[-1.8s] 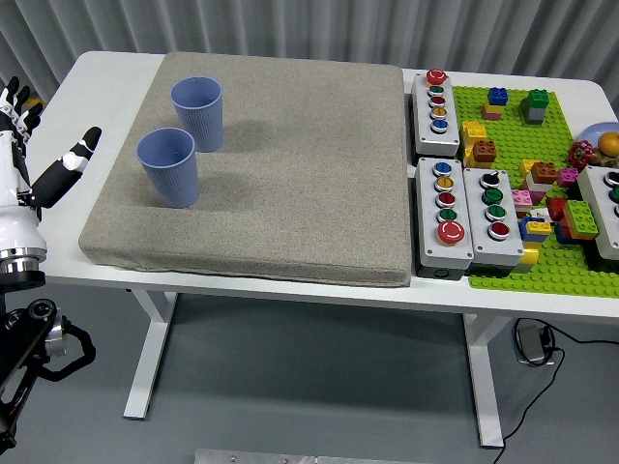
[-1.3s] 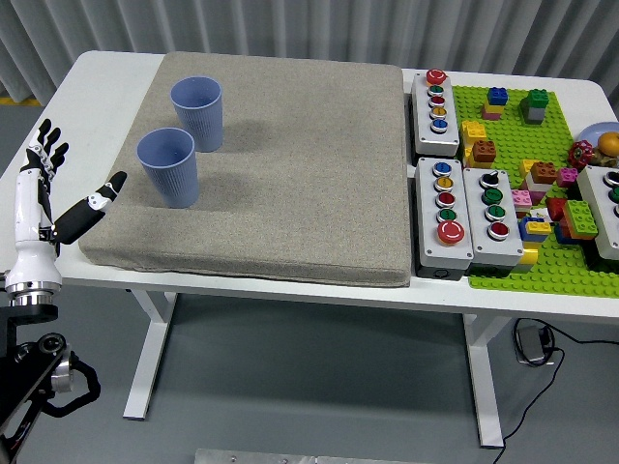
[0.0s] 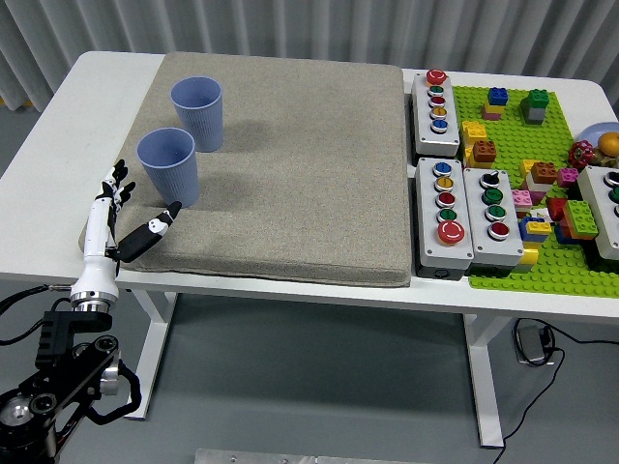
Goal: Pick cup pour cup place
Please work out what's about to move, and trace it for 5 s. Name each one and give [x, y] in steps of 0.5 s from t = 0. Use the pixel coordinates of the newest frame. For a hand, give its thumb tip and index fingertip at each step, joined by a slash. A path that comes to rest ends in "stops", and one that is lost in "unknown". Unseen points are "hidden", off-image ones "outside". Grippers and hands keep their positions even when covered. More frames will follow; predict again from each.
white and black robot hand: [178, 204]/[122, 161] [181, 200]/[126, 159] [186, 191]/[132, 150] [192, 181]/[138, 140] [197, 175]/[144, 133] [198, 173]/[146, 131] [203, 173]/[150, 131] [205, 165]/[155, 126] [204, 167]/[154, 126] [200, 170]/[148, 132] [197, 172]/[142, 137]
person's hand: outside outside outside outside [509, 10]/[502, 15] [422, 1]/[416, 4] [399, 5]/[392, 8] [318, 20]/[309, 25] [273, 29]/[266, 36] [267, 35]/[261, 43] [265, 40]/[259, 46]

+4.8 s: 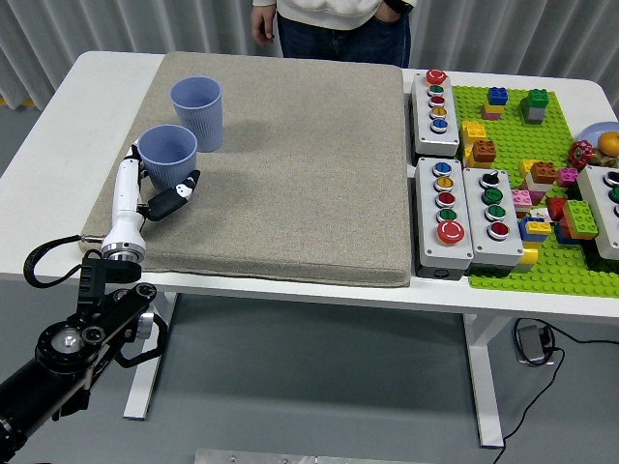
blue ribbed cup: [169, 163] [167, 166] [150, 139] [149, 115] [150, 98] [146, 87] [144, 80] [144, 78] [148, 78] [150, 75] [152, 71]
white and black robot hand: [197, 172]/[144, 135] [196, 173]/[139, 140] [180, 150]/[118, 116] [175, 133]/[124, 86] [170, 124]/[132, 65] [162, 117]/[138, 53] [157, 110]/[143, 45] [155, 109]/[149, 44] [158, 109]/[159, 45] [159, 105]/[164, 43] [159, 100]/[169, 39]
person's hand: [271, 40]/[264, 46] [257, 40]/[252, 46] [260, 35]/[251, 45] [253, 95]/[231, 107] [252, 118]/[226, 133] [266, 101]/[241, 118] [269, 104]/[239, 122] [266, 115]/[232, 133] [275, 98]/[246, 114] [305, 60]/[279, 71] [312, 44]/[297, 54]

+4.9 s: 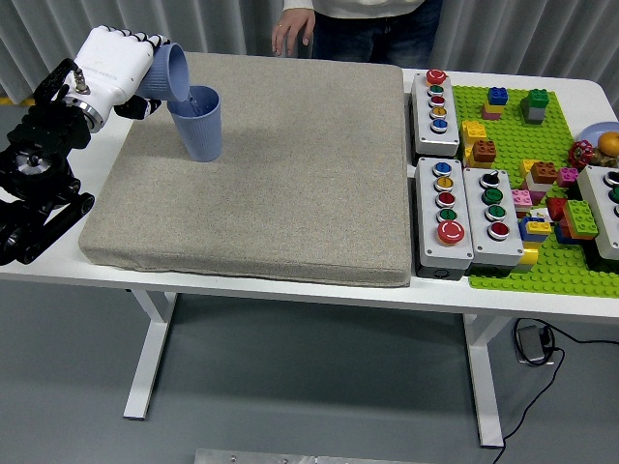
blue ribbed cup: [152, 72] [154, 69] [156, 67] [139, 45] [117, 42] [124, 75] [141, 113] [161, 154] [173, 169] [175, 170] [181, 172]
white and black robot hand: [160, 101]/[168, 40] [159, 97]/[173, 38] [160, 95]/[176, 37] [152, 77]/[138, 8] [148, 66]/[86, 14] [159, 89]/[84, 50] [175, 123]/[103, 90] [193, 164]/[126, 132] [204, 178]/[140, 146] [205, 177]/[143, 146] [211, 178]/[151, 148]
person's hand: [306, 44]/[289, 55] [339, 41]/[330, 49] [495, 53]/[499, 59] outside outside outside outside outside outside outside outside

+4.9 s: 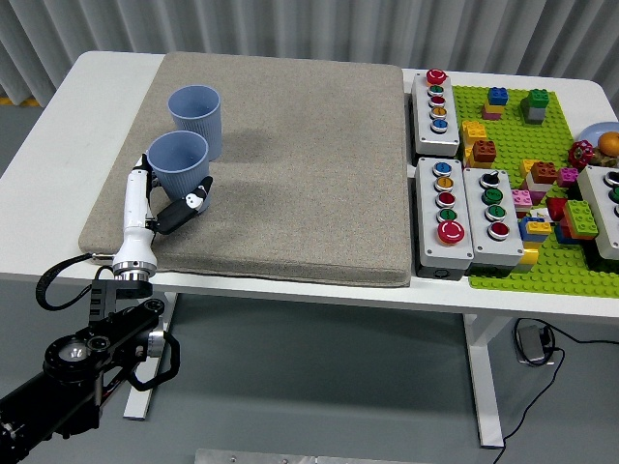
white and black robot hand: [211, 178]/[150, 149] [213, 178]/[154, 147] [211, 184]/[152, 154] [208, 182]/[150, 155] [211, 179]/[151, 152] [213, 186]/[152, 156] [210, 192]/[153, 151] [198, 197]/[141, 152] [185, 203]/[126, 155] [179, 192]/[117, 142] [167, 168]/[103, 119]

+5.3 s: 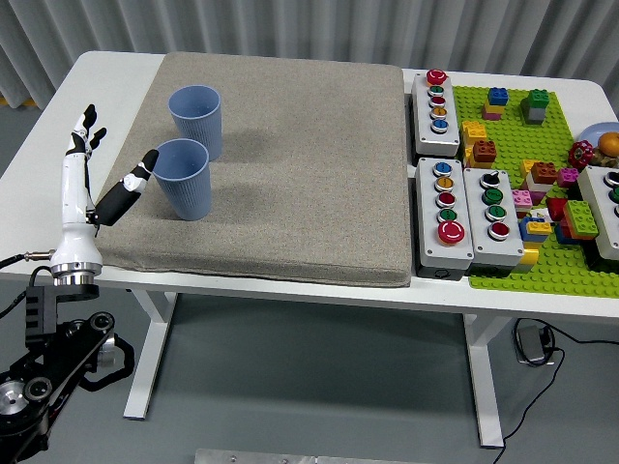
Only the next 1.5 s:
white and black robot hand: [156, 152]/[92, 106] [88, 87]/[34, 58] [48, 53]/[19, 44] [5, 57]/[0, 60]

